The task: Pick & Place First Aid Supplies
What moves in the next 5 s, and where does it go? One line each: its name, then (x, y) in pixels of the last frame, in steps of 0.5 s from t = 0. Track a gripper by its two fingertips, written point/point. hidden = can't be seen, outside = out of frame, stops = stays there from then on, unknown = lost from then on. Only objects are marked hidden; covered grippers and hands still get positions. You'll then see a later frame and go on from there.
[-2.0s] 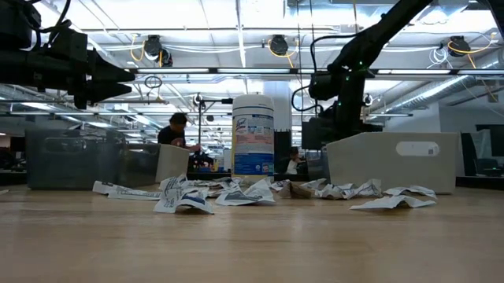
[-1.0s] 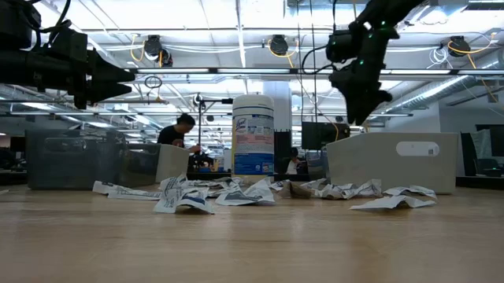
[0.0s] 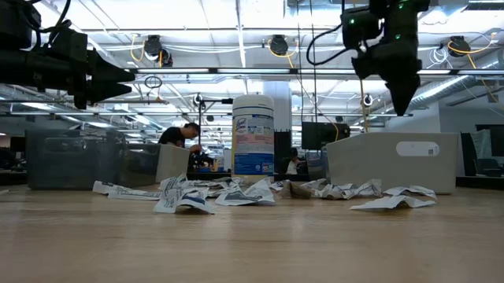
robot's right gripper: (397, 105)/(399, 107) (445, 93)/(441, 97) outside/(492, 80) outside outside outside outside outside outside outside outside

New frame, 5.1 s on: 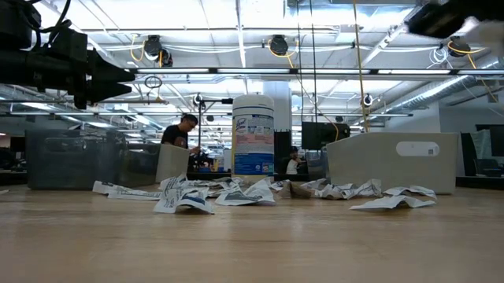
white gauze packet: (495, 36) (394, 98) (387, 117) (378, 126) (357, 130) hidden hidden hidden hidden hidden hidden
robot's right gripper: (500, 52)/(500, 52) (390, 98)/(390, 98) (387, 111)/(387, 111) (381, 120)/(381, 120) (354, 122)/(354, 122) (353, 145)/(353, 145) (353, 155)/(354, 155) (345, 150)/(351, 148) (359, 119)/(364, 119) (378, 101)/(383, 101) (394, 88)/(395, 90)

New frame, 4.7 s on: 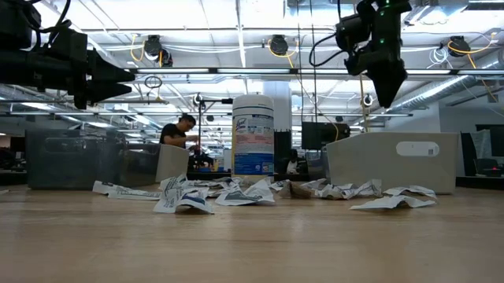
robot's right gripper: (382, 98)/(386, 99) (419, 86)/(418, 88) outside/(502, 92) outside outside outside outside outside outside outside (451, 86)/(451, 86)

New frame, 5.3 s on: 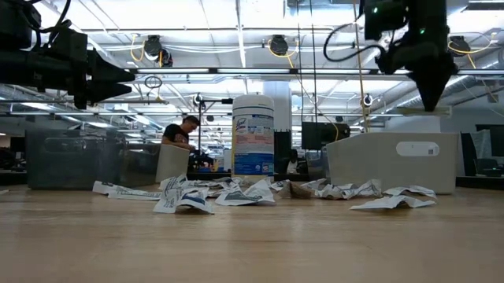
beige bandage packet: (424, 112) (399, 120) (370, 128) (343, 135) hidden hidden hidden hidden hidden hidden hidden
robot's right gripper: (429, 102)/(429, 102) (412, 116)/(412, 116) (369, 121)/(369, 121) (349, 130)/(349, 130) (355, 155)/(355, 155) (349, 153)/(353, 151) (346, 129)/(350, 127) (364, 117)/(366, 117) (413, 95)/(411, 96) outside/(502, 79) outside

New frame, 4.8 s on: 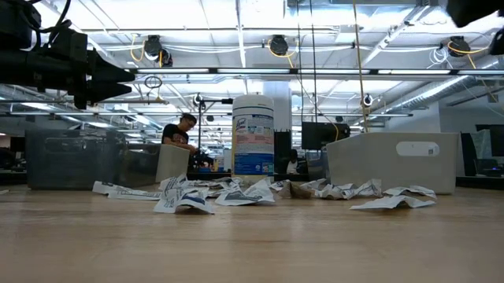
robot's right gripper: outside outside outside outside outside outside outside outside outside outside (441, 80)/(441, 80)

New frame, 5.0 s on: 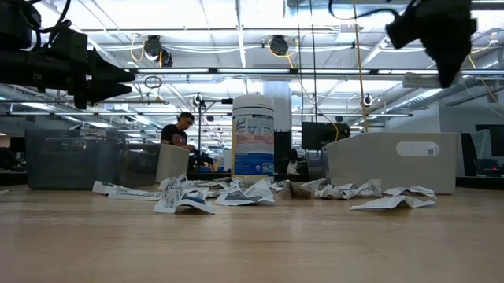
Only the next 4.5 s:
white printed packet: (432, 80) (413, 112) (388, 122) hidden hidden hidden hidden hidden hidden hidden
robot's right gripper: (441, 80)/(441, 80) (426, 106)/(426, 106) (398, 116)/(398, 116) (363, 118)/(363, 118) (361, 144)/(361, 144) (360, 152)/(361, 152) (353, 139)/(360, 138) (377, 103)/(381, 103) (411, 84)/(413, 85) (445, 76)/(446, 79)

